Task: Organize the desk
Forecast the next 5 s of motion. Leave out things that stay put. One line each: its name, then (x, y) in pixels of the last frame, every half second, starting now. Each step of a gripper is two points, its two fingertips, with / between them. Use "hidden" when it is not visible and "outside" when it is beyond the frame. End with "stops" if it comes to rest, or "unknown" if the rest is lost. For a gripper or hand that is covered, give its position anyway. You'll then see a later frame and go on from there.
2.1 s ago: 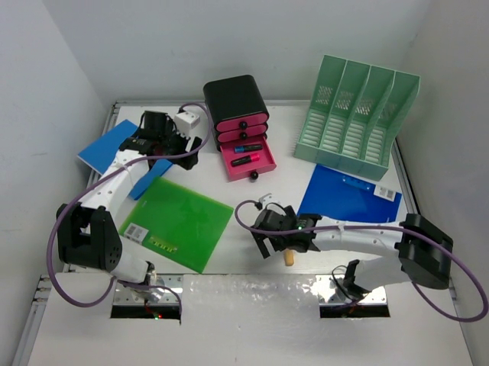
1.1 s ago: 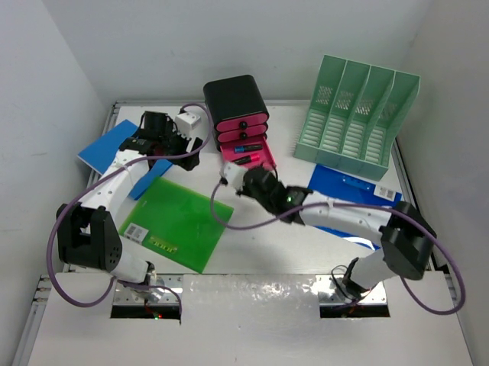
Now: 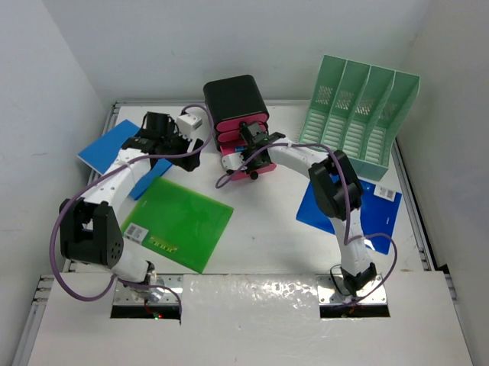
pink drawer with black knob: (248, 159) (248, 159) (248, 159) (248, 159) (248, 159) (246, 152) (245, 149) (245, 149) (245, 148) (242, 137) (241, 136)
robot's right gripper: (258, 163)/(257, 160) (254, 158)/(251, 148) (248, 146)/(251, 130) (249, 157)/(261, 150) (250, 180)/(262, 177) (247, 157)/(251, 156) (253, 151)/(257, 150) (248, 164)/(261, 160) (245, 166)/(255, 164) (240, 145)/(249, 144) (244, 150)/(255, 148)

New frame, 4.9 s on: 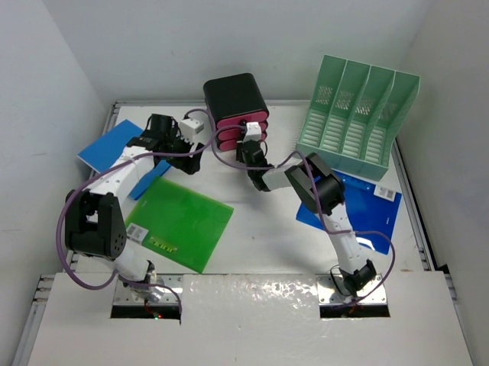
robot's left gripper: (183, 158)/(199, 168) (184, 160)/(200, 171) (186, 163)/(202, 173) (184, 163)/(201, 174) (184, 164)/(200, 175) (123, 144)/(149, 143) (99, 160)/(115, 140) (112, 172)/(131, 161) (155, 149)/(172, 158) (158, 154)/(173, 163) (159, 155)/(170, 162)
robot's right gripper: (241, 145)/(250, 144) (255, 150)/(277, 145) (284, 170)/(285, 170) (256, 146)/(256, 146) (255, 140)/(255, 140) (257, 151)/(264, 151) (237, 166)/(247, 163) (212, 158)/(223, 153) (226, 190)/(236, 184) (236, 187)/(247, 182) (237, 186)/(248, 181)

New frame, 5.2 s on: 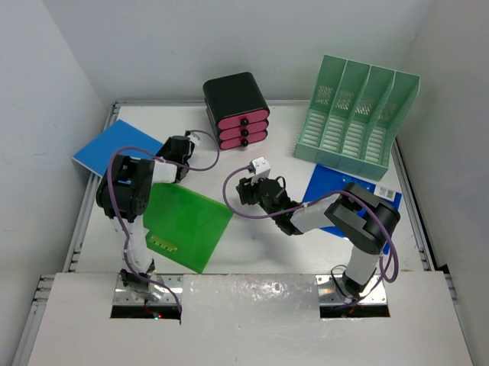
light blue folder: (125, 156) (125, 156) (125, 156) (125, 156) (124, 156) (123, 156) (123, 155) (124, 155) (128, 157) (142, 162) (158, 172)
robot's left gripper: (158, 156)/(168, 163) (161, 156)/(170, 163) (161, 155)/(169, 162) (160, 153)/(169, 160) (159, 151)/(168, 158) (159, 156)/(163, 158) (156, 150)/(161, 155) (161, 153)/(162, 154) (159, 142)/(160, 143) (166, 143)/(167, 144) (179, 167)/(179, 168)
robot's right gripper: (237, 186)/(249, 181) (237, 186)/(249, 181) (237, 186)/(249, 181) (238, 186)/(249, 181) (238, 187)/(250, 181) (241, 189)/(253, 183) (241, 190)/(253, 184) (243, 191)/(255, 185) (241, 193)/(252, 184) (221, 186)/(229, 167) (203, 185)/(212, 160)

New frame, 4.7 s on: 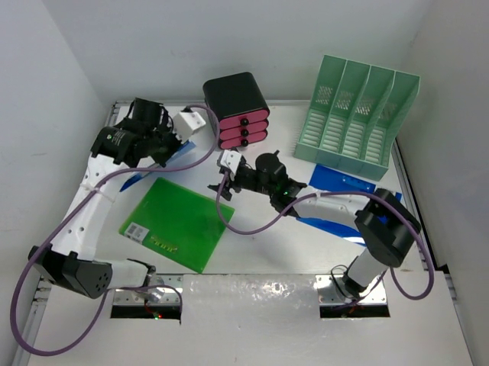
light blue folder: (153, 165) (162, 177) (168, 179) (187, 178) (213, 175) (229, 173) (230, 172) (232, 170) (252, 146) (302, 113) (312, 98)
robot's left gripper: (174, 152)/(175, 153) (178, 170)/(179, 171) (183, 169)/(184, 170) (170, 123)/(187, 153) (137, 97)/(160, 123) (174, 156)/(180, 183) (200, 151)/(204, 178) (205, 162)/(208, 171) (235, 143)/(240, 149) (293, 87)/(294, 88) (303, 71)/(304, 72)
robot's right gripper: (208, 184)/(217, 162) (198, 182)/(206, 156) (187, 174)/(187, 171) (204, 182)/(204, 182) (237, 180)/(237, 179) (246, 180)/(246, 180) (245, 183)/(245, 183) (251, 182)/(260, 162) (312, 163)/(343, 162) (330, 194)/(360, 198) (342, 194)/(372, 202)

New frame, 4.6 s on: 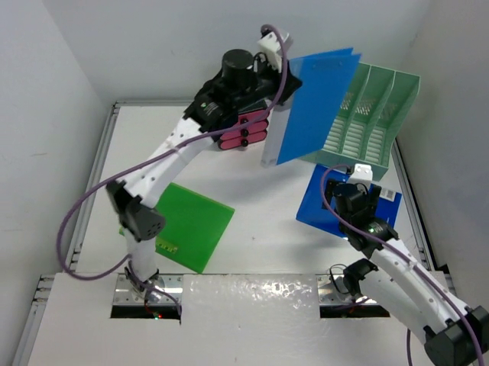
light blue folder: (309, 108) (312, 97) (314, 86) (320, 82) (330, 89) (326, 96) (322, 104) stops
robot's left gripper: (299, 80)/(300, 81) (304, 66)/(305, 66) (320, 52)/(322, 53) (323, 56)/(325, 57) (334, 77)/(336, 78) (333, 93)/(334, 93) (325, 99)/(348, 110) (295, 71)/(323, 90) (262, 151)/(277, 174) (268, 161)/(278, 184) (277, 184)/(286, 201)
robot's right gripper: (332, 194)/(362, 199) (342, 194)/(372, 202) (344, 196)/(375, 204) (348, 193)/(380, 201) (356, 198)/(388, 206) (355, 199)/(388, 207) (345, 204)/(377, 208) (328, 202)/(358, 202) (354, 195)/(377, 210) (374, 200)/(396, 217) (382, 194)/(403, 210)

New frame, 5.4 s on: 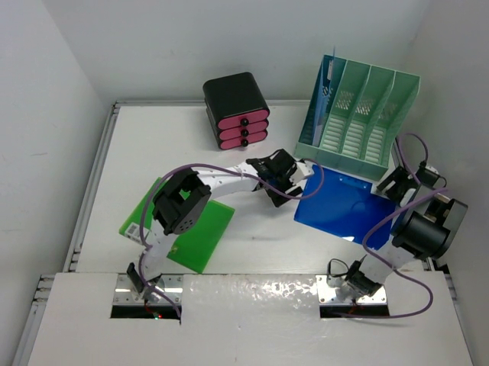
dark blue folder: (348, 208) (315, 208) (292, 207) (291, 207) (289, 208) (282, 208) (281, 208) (280, 208) (278, 208) (271, 207) (274, 201)
robot's left gripper: (274, 185)/(283, 202) (274, 178)/(283, 196) (269, 176)/(277, 195) (268, 178)/(275, 197) (268, 178)/(275, 197) (268, 180)/(275, 199) (268, 182)/(275, 201) (267, 183)/(275, 201) (269, 181)/(276, 200) (270, 180)/(278, 199) (276, 187)/(279, 212)
robot's right gripper: (380, 186)/(396, 200) (359, 197)/(371, 205) (329, 204)/(342, 209) (335, 199)/(343, 205) (334, 195)/(340, 200) (330, 201)/(330, 201) (328, 196)/(332, 200) (332, 190)/(335, 193) (324, 191)/(327, 194) (317, 196)/(318, 197) (321, 187)/(321, 187)

